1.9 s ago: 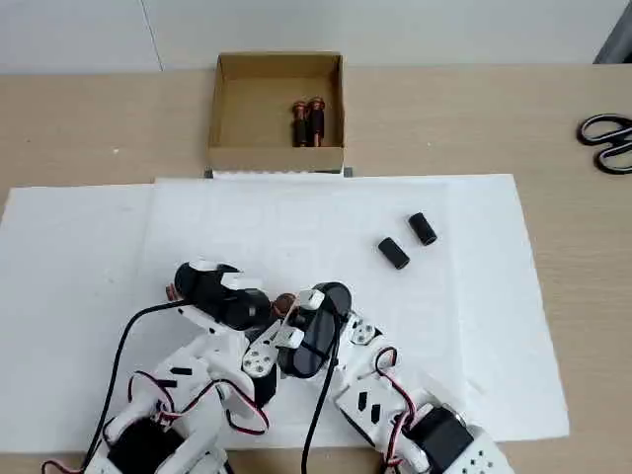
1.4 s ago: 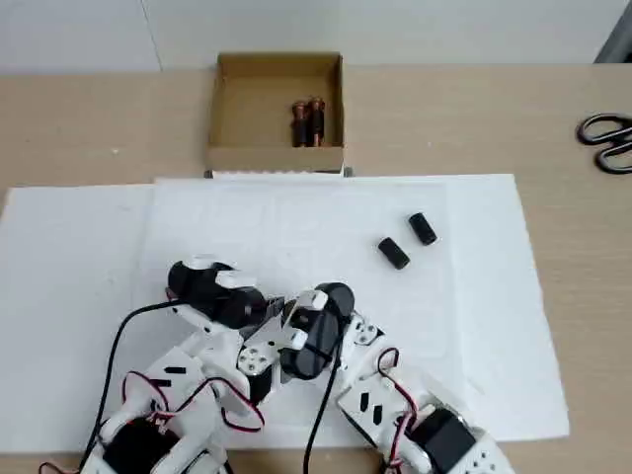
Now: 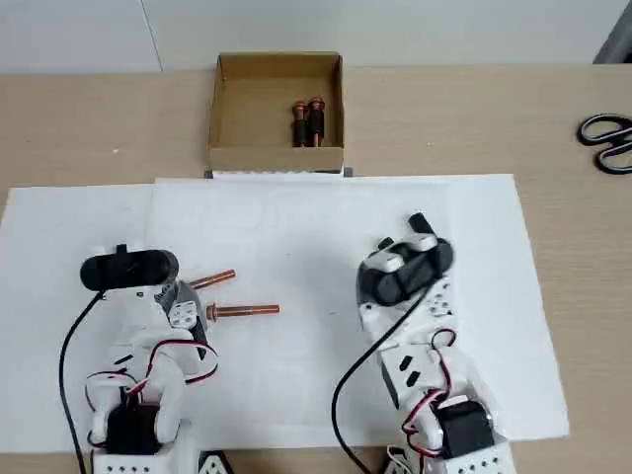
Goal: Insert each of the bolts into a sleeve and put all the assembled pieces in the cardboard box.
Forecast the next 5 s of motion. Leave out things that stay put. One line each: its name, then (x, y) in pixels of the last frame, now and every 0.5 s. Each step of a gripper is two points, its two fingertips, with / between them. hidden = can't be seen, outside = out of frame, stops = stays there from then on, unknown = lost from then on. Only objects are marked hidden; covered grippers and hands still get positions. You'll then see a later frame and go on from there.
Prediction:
copper bolt: hidden hidden (358, 133) (331, 87) (319, 98) hidden hidden (329, 99) stops
black sleeve: hidden hidden (357, 131) (330, 84) (319, 93) hidden hidden (327, 101) stops
right gripper: (368, 268)/(386, 261) (361, 208)/(380, 203) (347, 134)/(367, 129) (321, 89)/(340, 85) (311, 100)/(329, 95) (310, 101)/(333, 96) (312, 97)/(341, 92) (350, 140)/(375, 137) (377, 177)/(404, 173) (403, 215)/(432, 209) (406, 230)/(436, 220)

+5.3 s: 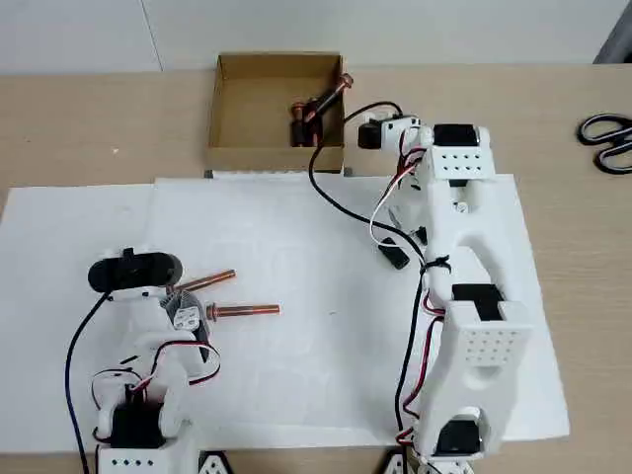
copper bolt: (200, 283) (200, 283) (199, 284) (196, 286) (191, 288) stops
black sleeve: (423, 228) (423, 228) (422, 229) (420, 231) (417, 226) (423, 227) (448, 267) (478, 311) (494, 327) (504, 329) (512, 331)
copper bolt: (243, 311) (243, 311) (242, 312) (239, 313) (233, 315) stops
black sleeve: (394, 253) (394, 253) (390, 255) (380, 261) (374, 264) stops
white paper sheet: (295, 301) (295, 301) (294, 302) (291, 304) (286, 306) stops
left gripper: (174, 285)/(182, 288) (174, 285)/(182, 288) (174, 285)/(182, 288) (174, 285)/(182, 288) (174, 285)/(182, 288) (174, 285)/(182, 288) (160, 265)/(168, 266) (135, 205)/(143, 205) (129, 202)/(145, 199) (132, 246)/(156, 239) (120, 283)/(144, 277)
right gripper: (404, 235)/(434, 223) (403, 237)/(434, 224) (404, 237)/(433, 226) (410, 236)/(429, 227) (408, 230)/(426, 222) (414, 230)/(433, 223) (438, 268)/(459, 265) (467, 310)/(489, 312) (484, 323)/(505, 329) (494, 325)/(514, 333) (503, 326)/(522, 335)

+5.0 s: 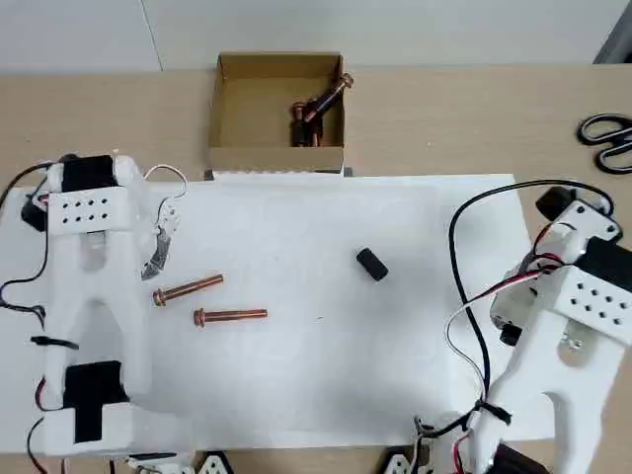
copper bolt: (189, 288) (189, 288) (189, 288) (189, 288) (189, 289) (189, 291) (188, 287) (183, 279) (173, 267) (175, 265) (181, 268)
black sleeve: (512, 331) (515, 322) (524, 303) (519, 298) stops
left gripper: (120, 283)/(144, 277) (147, 300)/(164, 288) (186, 288)/(205, 269) (187, 292)/(208, 274) (182, 301)/(203, 280) (183, 304)/(203, 284) (186, 298)/(201, 284) (183, 287)/(193, 280) (171, 275)/(182, 271) (169, 270)/(182, 275) (173, 268)/(190, 273)
right gripper: (503, 326)/(522, 335) (506, 317)/(525, 326) (515, 298)/(534, 307) (509, 294)/(528, 302) stops

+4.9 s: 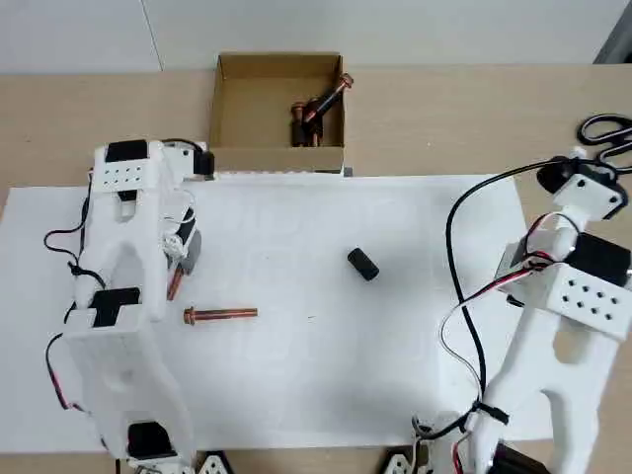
copper bolt: (181, 269) (184, 264) (186, 260) (189, 258) (192, 256) (162, 202) (139, 214) (130, 257) (159, 258) (208, 253) (251, 258)
black sleeve: (517, 297) (517, 297) (517, 297) (517, 297) (517, 297) hidden (498, 259) (480, 273) (418, 273) (346, 281) (302, 297)
left gripper: (172, 270)/(189, 275) (176, 264)/(194, 268) (180, 259)/(200, 262) (184, 256)/(202, 260) (187, 256)/(201, 260) (154, 193)/(169, 196) (130, 204)/(148, 206) (117, 238)/(137, 236) (138, 240)/(158, 235) (183, 238)/(202, 231) (228, 242)/(250, 235)
right gripper: (508, 293)/(527, 301) (508, 293)/(527, 301) (508, 293)/(527, 301) (508, 293)/(527, 301) (508, 293)/(527, 301) (499, 265)/(519, 272) (487, 262)/(510, 265) (467, 273)/(491, 274) (407, 276)/(428, 271) (335, 287)/(354, 277) (292, 304)/(310, 291)

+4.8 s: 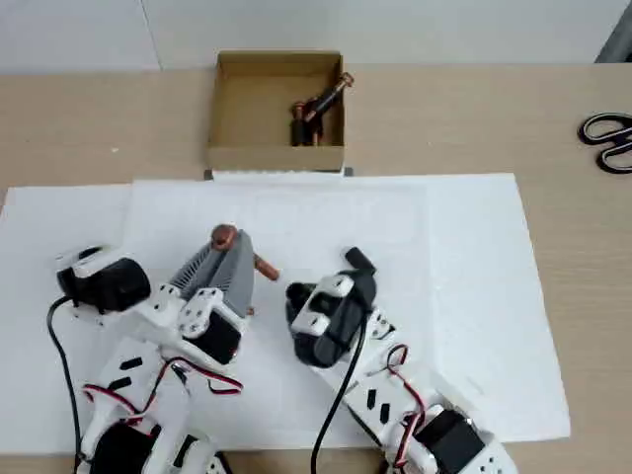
copper bolt: (246, 255) (260, 262) (273, 271) (274, 272) (270, 270) (270, 271) (279, 279) (288, 289) (296, 299) stops
left gripper: (222, 240)/(244, 233) (236, 245)/(258, 239) (250, 252)/(272, 246) (253, 253)/(275, 248) (249, 251)/(270, 245) (248, 252)/(268, 246) (258, 261)/(280, 258) (265, 273)/(291, 275) (272, 285)/(302, 291) (243, 273)/(263, 277) (204, 255)/(212, 255)

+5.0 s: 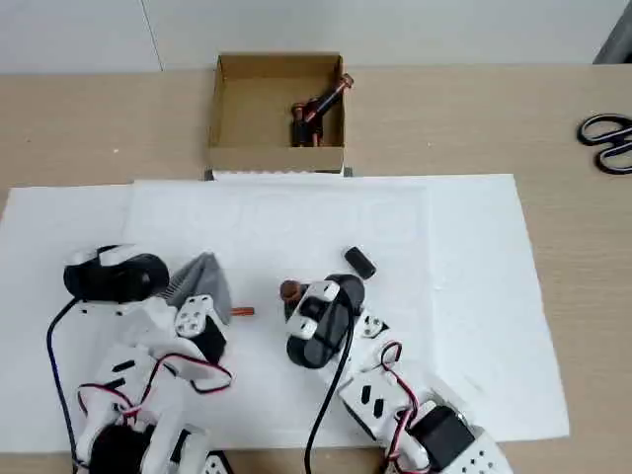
copper bolt: (298, 303) (359, 272) (374, 250) (361, 198) (326, 121) (301, 96) (282, 106) (264, 128) (255, 130) stops
black sleeve: (298, 303) (359, 272) (374, 250) (361, 198) (326, 119) (301, 93) (282, 101) (264, 128) (255, 128) stops
left gripper: (204, 255)/(212, 255) (184, 274)/(192, 276) (184, 274)/(192, 276) (184, 274)/(192, 276) (184, 274)/(192, 276) (183, 276)/(191, 279) (181, 282)/(189, 285) stops
right gripper: (288, 307)/(306, 294) (349, 275)/(368, 266) (361, 254)/(383, 246) (349, 202)/(371, 195) (316, 125)/(336, 118) (293, 100)/(311, 93) (275, 108)/(292, 101) (270, 107)/(300, 96) (280, 104)/(310, 95) (295, 146)/(324, 137) (313, 192)/(341, 182)

